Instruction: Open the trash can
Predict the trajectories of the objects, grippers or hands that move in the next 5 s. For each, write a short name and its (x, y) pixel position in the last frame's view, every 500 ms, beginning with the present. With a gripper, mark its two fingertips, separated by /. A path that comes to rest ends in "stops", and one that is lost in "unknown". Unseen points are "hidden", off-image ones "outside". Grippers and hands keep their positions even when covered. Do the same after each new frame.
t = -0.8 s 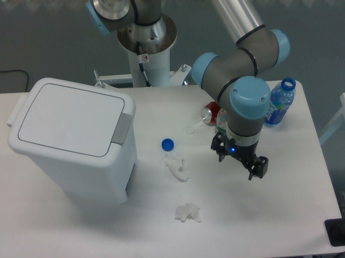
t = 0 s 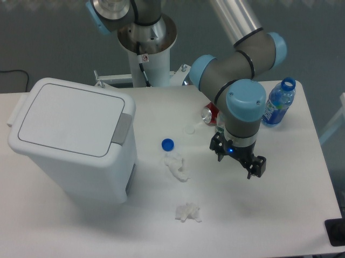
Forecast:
white trash can: (75, 139) (75, 139) (75, 139) (75, 139) (75, 139) (75, 139) (74, 139) (73, 138) (73, 136) (70, 130) (69, 128)
gripper: (250, 175)/(223, 159) (243, 173)/(213, 160) (222, 169)/(205, 167) (174, 148)/(172, 148) (138, 124)/(136, 124) (130, 130)/(128, 129) (127, 134)/(124, 133) (126, 134)/(124, 133) (126, 134)/(124, 133) (126, 134)/(123, 133) (161, 134)/(121, 122)

